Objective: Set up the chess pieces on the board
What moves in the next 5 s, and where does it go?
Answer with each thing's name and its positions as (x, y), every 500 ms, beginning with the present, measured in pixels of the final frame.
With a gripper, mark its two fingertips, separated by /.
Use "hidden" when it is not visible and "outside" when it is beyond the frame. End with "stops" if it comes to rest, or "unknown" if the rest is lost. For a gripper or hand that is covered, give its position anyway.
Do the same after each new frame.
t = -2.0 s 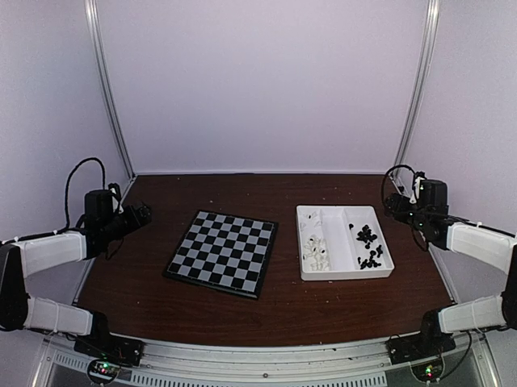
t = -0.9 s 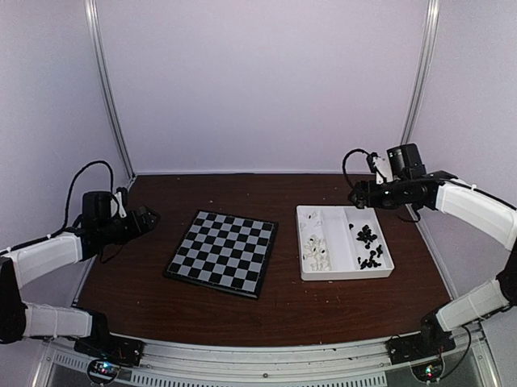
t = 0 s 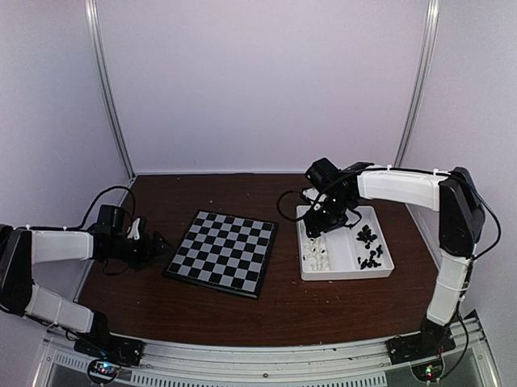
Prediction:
chessboard: (223, 252) (223, 252) (223, 252) (223, 252) (223, 252) (225, 252) (236, 253) (244, 253) stops
white bishop: (314, 239) (314, 239) (314, 239) (314, 239) (316, 238) (319, 223) (312, 225) (301, 232) (289, 249) (281, 268) (277, 270)
left gripper: (172, 248)/(171, 245) (175, 247)/(174, 244) (176, 247)/(175, 244) (176, 247)/(175, 244) (176, 248)/(175, 246) (187, 254)/(186, 251) (200, 261)/(199, 259) (208, 264)/(207, 262) (202, 255)/(201, 253) (198, 253)/(197, 250) (195, 250)/(195, 248)
right gripper: (314, 238)/(308, 235) (315, 239)/(309, 237) (317, 239)/(311, 238) (317, 242)/(312, 240) (318, 238)/(315, 237) (321, 223)/(317, 221) (313, 224)/(309, 222) (303, 231)/(299, 229) (291, 247)/(287, 246) (283, 266)/(279, 265) (279, 270)/(274, 268)

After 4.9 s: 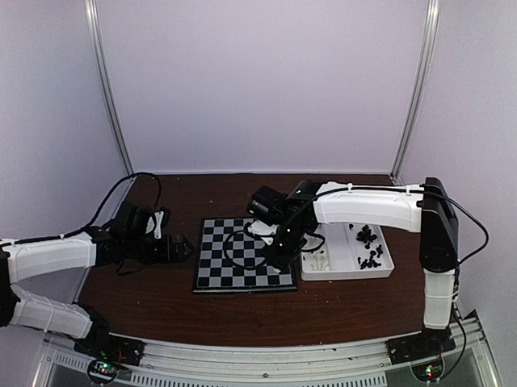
white bishop: (277, 269) (275, 275) hidden hidden hidden (262, 279) stops
right gripper: (279, 269)/(275, 267) (277, 275)/(272, 273) (268, 280)/(263, 278) (266, 280)/(260, 279) (270, 268)/(265, 266) (280, 246)/(274, 243) (309, 230)/(303, 227) (317, 239)/(311, 237) (319, 239)/(313, 238) (320, 241)/(313, 240) (320, 243)/(315, 243)

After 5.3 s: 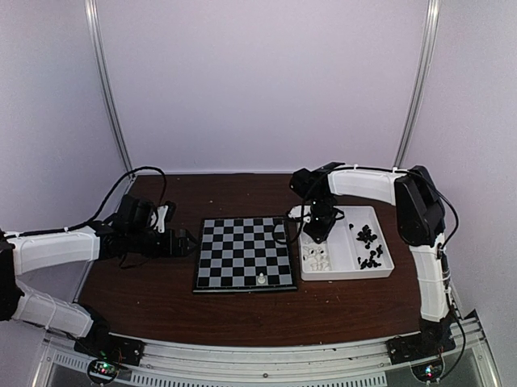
white pawn: (321, 243) hidden hidden hidden hidden hidden hidden hidden (239, 271) stops
left gripper: (200, 246)/(199, 243) (200, 244)/(199, 240) (204, 244)/(204, 239) (206, 239)/(206, 235) (187, 236)/(187, 234) (175, 240)/(174, 238) (175, 240)/(174, 238) (176, 240)/(175, 238) (176, 240)/(175, 238) (182, 239)/(181, 236) (187, 238)/(186, 235)
right gripper: (322, 243)/(317, 243) (322, 245)/(319, 245) (321, 233)/(317, 233) (293, 228)/(289, 227) (249, 246)/(245, 244) (241, 258)/(237, 257) (241, 269)/(237, 267) (241, 273)/(236, 271) (241, 273)/(236, 272) (277, 248)/(270, 246) (316, 227)/(309, 225)

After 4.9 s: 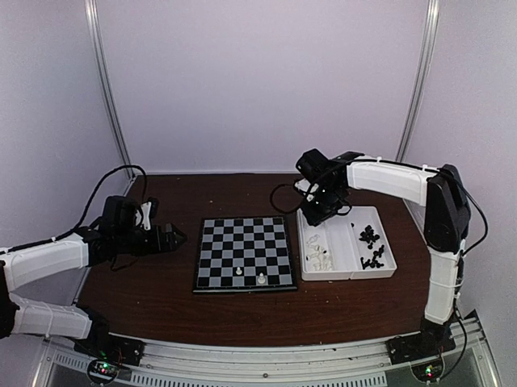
white pawn: (309, 241) (309, 240) (309, 239) (309, 239) (309, 238) hidden hidden hidden (219, 243) (182, 248) (178, 252)
white knight: (313, 239) (312, 238) (312, 238) (311, 237) (311, 237) (310, 221) (290, 207) (268, 206) (258, 237) stops
left gripper: (187, 238)/(186, 235) (187, 237)/(186, 235) (187, 237)/(187, 234) (188, 236)/(187, 234) (188, 235)/(187, 233) (210, 235)/(209, 232) (246, 218)/(245, 214) (262, 208)/(262, 204) (254, 213)/(254, 208) (216, 225)/(216, 220) (173, 250)/(179, 247)
right gripper: (316, 227)/(309, 224) (315, 229)/(309, 227) (314, 232)/(308, 229) (313, 235)/(307, 232) (312, 238)/(306, 235) (312, 221)/(308, 218) (291, 207)/(289, 202) (268, 207)/(267, 202) (267, 210)/(263, 201) (268, 216)/(264, 211) (275, 227)/(270, 223)

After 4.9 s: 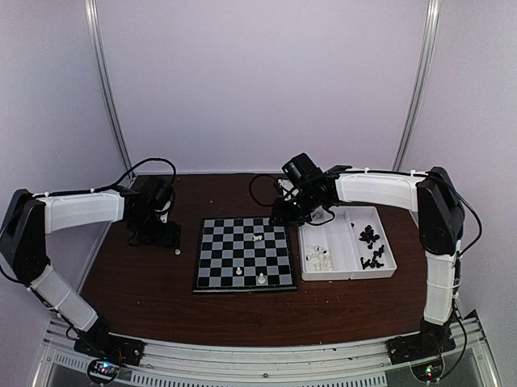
white pawn: (178, 252) (178, 252) (178, 252) hidden hidden hidden hidden hidden (206, 272) stops
left gripper: (174, 249)/(179, 245) (173, 252)/(179, 250) (175, 251)/(180, 250) (177, 248)/(181, 248) (186, 251)/(190, 250) (203, 265)/(206, 264) (202, 271)/(206, 270) (203, 273)/(206, 272) (202, 270)/(208, 269) (222, 249)/(229, 246) (247, 241)/(256, 237)
right gripper: (275, 227)/(270, 223) (276, 228)/(271, 224) (276, 230)/(271, 226) (276, 229)/(271, 225) (276, 229)/(271, 225) (275, 228)/(271, 224) (275, 228)/(271, 224) (275, 231)/(270, 227) (271, 231)/(267, 227) (287, 227)/(282, 223) (299, 219)/(294, 214)

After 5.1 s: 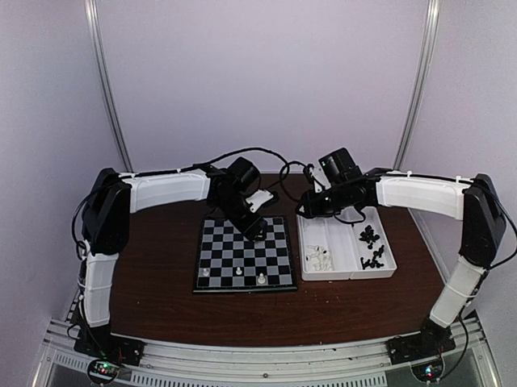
white knight: (258, 238) (258, 238) (258, 238) (260, 229) (263, 214) (265, 211) (262, 221) (250, 247) (248, 255) stops
left gripper: (254, 241)/(264, 237) (255, 241)/(262, 238) (255, 241)/(261, 238) (258, 232)/(262, 229) (262, 216)/(264, 213) (263, 213)/(265, 210) (260, 218)/(264, 214) (249, 229)/(258, 223) (240, 251)/(249, 246) (239, 258)/(249, 255) (241, 260)/(250, 257)
right gripper: (301, 216)/(296, 211) (306, 210)/(302, 205) (312, 205)/(308, 199) (305, 204)/(302, 198) (290, 207)/(287, 202) (277, 211)/(274, 205) (270, 216)/(268, 209) (274, 222)/(271, 216) (282, 226)/(279, 221) (288, 224)/(285, 220) (291, 223)/(288, 218)

